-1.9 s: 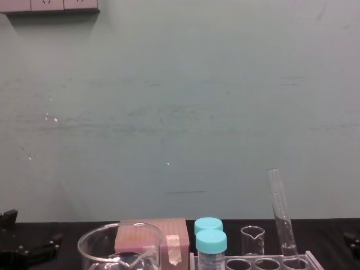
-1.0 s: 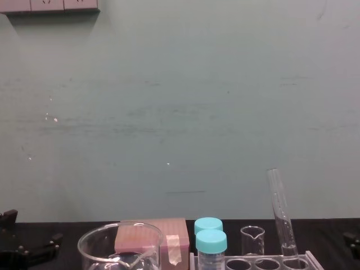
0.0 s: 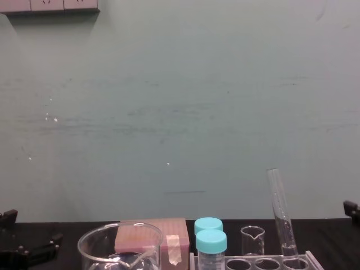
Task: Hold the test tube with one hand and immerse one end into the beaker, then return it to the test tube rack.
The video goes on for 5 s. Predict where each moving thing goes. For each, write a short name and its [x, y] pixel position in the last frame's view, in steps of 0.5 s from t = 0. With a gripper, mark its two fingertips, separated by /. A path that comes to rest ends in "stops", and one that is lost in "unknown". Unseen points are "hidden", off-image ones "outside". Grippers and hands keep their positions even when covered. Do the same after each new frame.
right gripper: [346, 208]/[359, 184] [327, 191]/[356, 169] [302, 187]/[336, 165] [277, 190]/[309, 170] [271, 191]/[303, 173] [260, 194]/[292, 177] [255, 200]/[286, 183] [249, 203]/[280, 187] stops

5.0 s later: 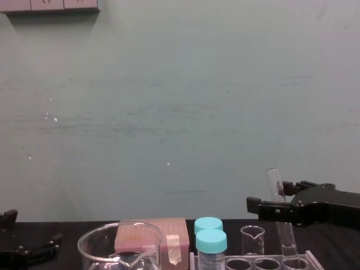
glass test tube with clear liquid: [285, 234] [285, 234] [290, 234] [290, 234] [291, 228] [293, 218] [296, 201] [302, 185] [306, 177] [308, 172] [309, 169]
right gripper: [249, 205]/[280, 188] [253, 202]/[276, 190] [260, 199]/[270, 193] [260, 199]/[270, 193] [261, 192]/[271, 186] [263, 180]/[273, 175] [268, 160]/[278, 156] [275, 144]/[284, 140] [279, 136]/[289, 132] [281, 132]/[291, 128] [283, 129]/[293, 126]

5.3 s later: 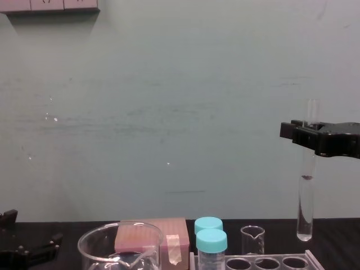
glass test tube with clear liquid: [308, 170] [307, 171] [304, 170] [285, 159] [266, 148] [247, 143] [228, 138] [209, 133] [189, 129] [170, 125] [151, 128]
right gripper: [282, 130]/[292, 127] [281, 130]/[291, 128] [278, 130]/[289, 127] [260, 121]/[270, 117] [241, 111]/[251, 108] [222, 105]/[231, 102] [202, 100]/[210, 97] [182, 95]/[190, 92] [161, 90]/[169, 86] [141, 83]/[149, 79] [120, 85]/[128, 80]

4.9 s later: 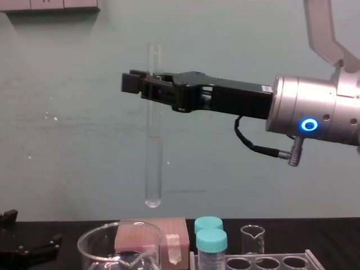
glass test tube with clear liquid: [154, 125] [139, 136] [125, 148] [127, 172] [128, 186] [129, 191] [127, 194] [126, 198] [125, 202] [127, 207] [127, 210]
right gripper: [124, 83]/[132, 78] [107, 92]/[115, 87] [91, 102]/[99, 97] [92, 127]/[101, 122] [93, 143]/[101, 137] [94, 147]/[102, 141] [93, 150]/[100, 143] [92, 155]/[99, 148] [91, 160]/[99, 154] [92, 166]/[100, 159] [93, 170]/[101, 163]

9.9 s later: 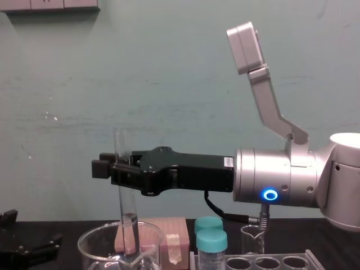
glass test tube with clear liquid: [128, 209] [132, 187] [142, 154] [161, 132] [190, 122] [227, 123] [265, 136] [276, 164] [281, 171] [286, 173] [291, 178]
right gripper: [94, 169]/[101, 161] [98, 143]/[106, 137] [111, 110]/[119, 105] [132, 87]/[140, 82] [163, 78]/[170, 74] [203, 80]/[211, 77] [240, 95]/[249, 92] [251, 124]/[260, 120] [254, 131]/[263, 127] [260, 132]/[269, 129] [265, 136]/[274, 133]

